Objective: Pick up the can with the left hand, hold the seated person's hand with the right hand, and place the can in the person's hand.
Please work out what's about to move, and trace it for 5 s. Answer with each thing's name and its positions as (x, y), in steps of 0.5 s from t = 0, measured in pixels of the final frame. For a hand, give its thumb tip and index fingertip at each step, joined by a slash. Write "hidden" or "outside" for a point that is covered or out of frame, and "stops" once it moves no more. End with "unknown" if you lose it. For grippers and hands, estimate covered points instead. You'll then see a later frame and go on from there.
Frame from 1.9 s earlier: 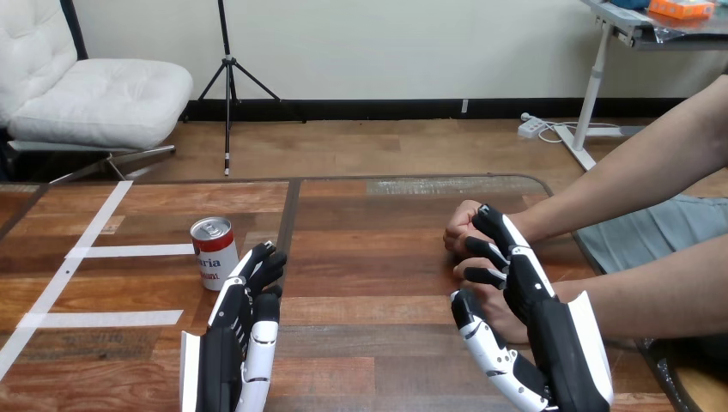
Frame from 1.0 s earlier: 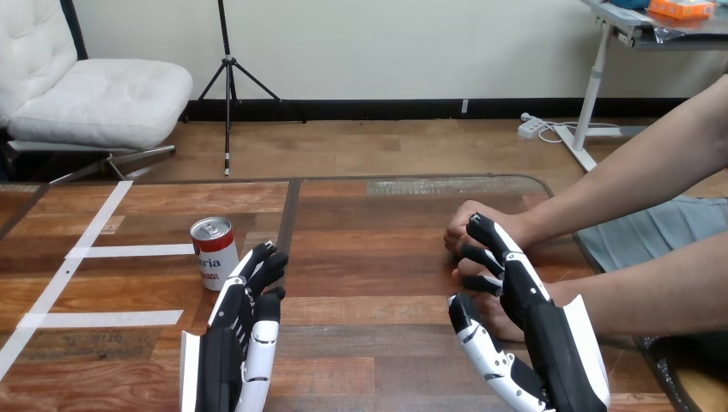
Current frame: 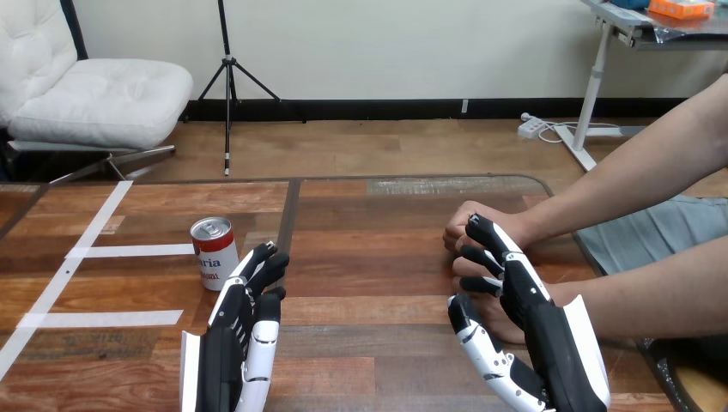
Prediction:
left robot hand: (278, 290)/(273, 245) (273, 290)/(265, 242) (255, 289)/(231, 231) (239, 271)/(189, 210) (245, 257)/(163, 187) (245, 240)/(140, 164) (248, 226)/(137, 149) (259, 225)/(145, 149) (261, 230)/(149, 153) (259, 228)/(151, 153) (264, 225)/(159, 149)

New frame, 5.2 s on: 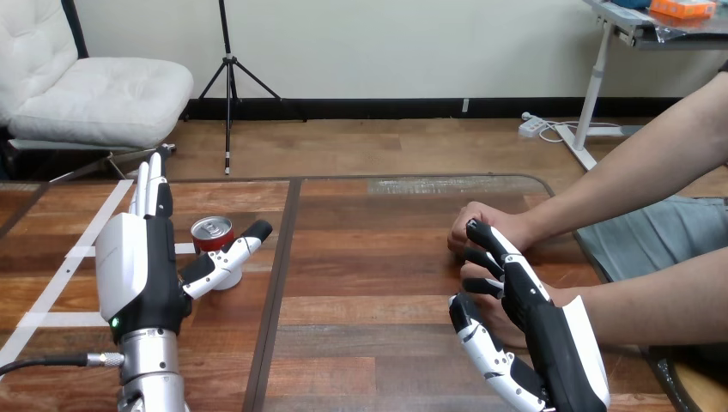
left robot hand: (267, 224)/(164, 148) (266, 223)/(166, 148) (265, 234)/(174, 163) (266, 239)/(182, 170) (267, 235)/(188, 167) (270, 225)/(193, 154) (269, 221)/(190, 149) (265, 227)/(187, 157) (265, 232)/(189, 166) (264, 228)/(191, 165) (266, 223)/(195, 163)

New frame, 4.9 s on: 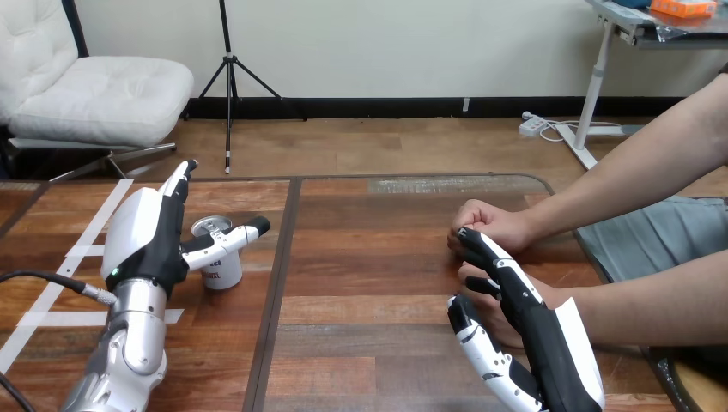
red and white drink can: (216, 254) (216, 254) (216, 254) (216, 254) (216, 254) (216, 254) (217, 254) (219, 254) (225, 259) (228, 264) (229, 266)
left robot hand: (266, 223)/(195, 163) (267, 221)/(199, 164) (271, 224)/(206, 167) (276, 230)/(212, 173) (279, 236)/(213, 178) (283, 243)/(215, 184) (284, 248)/(216, 188) (279, 247)/(216, 189) (269, 252)/(224, 197) (260, 261)/(226, 209) (258, 262)/(226, 214)

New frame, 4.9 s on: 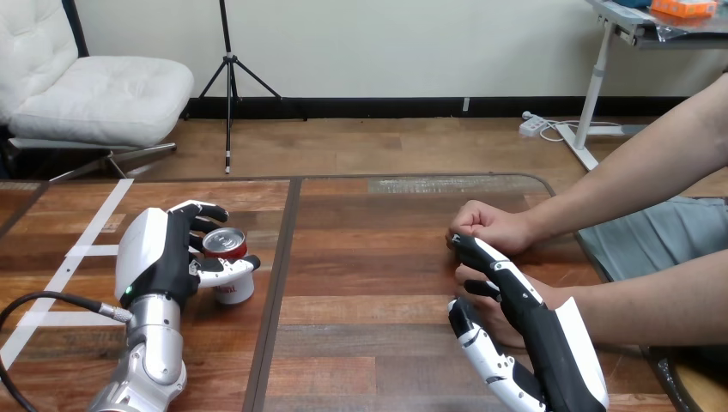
left robot hand: (258, 262)/(226, 214) (259, 263)/(226, 213) (260, 264)/(225, 212) (260, 265)/(227, 216) (262, 266)/(231, 225) (269, 267)/(238, 227) (272, 271)/(244, 229) (271, 271)/(243, 234) (273, 269)/(245, 234) (274, 265)/(247, 231) (276, 259)/(249, 225)

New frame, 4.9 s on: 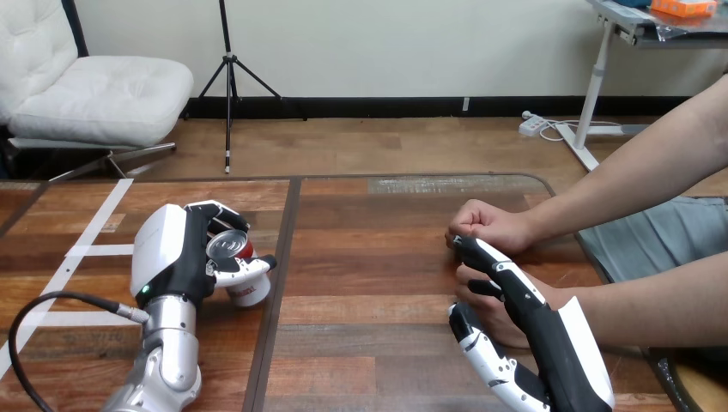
red and white drink can: (239, 269) (247, 264) (258, 253) (267, 248) (275, 244) (283, 244) (285, 251) (288, 256) stops
left robot hand: (274, 261)/(248, 226) (283, 255)/(255, 220) (294, 244)/(265, 206) (305, 239)/(275, 198) (315, 237)/(284, 193) (323, 237)/(292, 191) (326, 244)/(295, 199) (329, 249)/(299, 205) (333, 251)/(303, 206) stops
right robot hand: (455, 306)/(453, 240) (457, 305)/(455, 238) (456, 305)/(455, 238) (456, 305)/(461, 234) (457, 306)/(468, 229) (456, 311)/(478, 222) (494, 341)/(496, 223) (530, 362)/(519, 230) (553, 367)/(536, 242) (561, 368)/(539, 250) (572, 365)/(546, 255)

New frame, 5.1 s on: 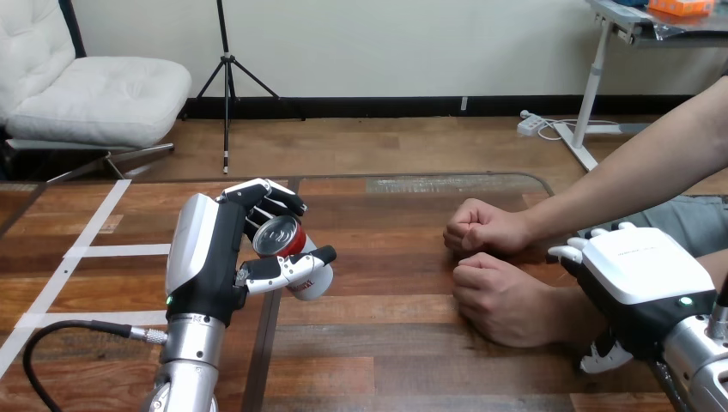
right robot hand: (574, 364)/(547, 256) (587, 374)/(553, 271) (591, 375)/(557, 279) (587, 371)/(558, 281) (583, 366)/(558, 279) (577, 359)/(557, 277) (577, 353)/(560, 279) (577, 346)/(564, 281) (574, 344)/(565, 279) (570, 343)/(567, 276) (567, 339)/(566, 271)

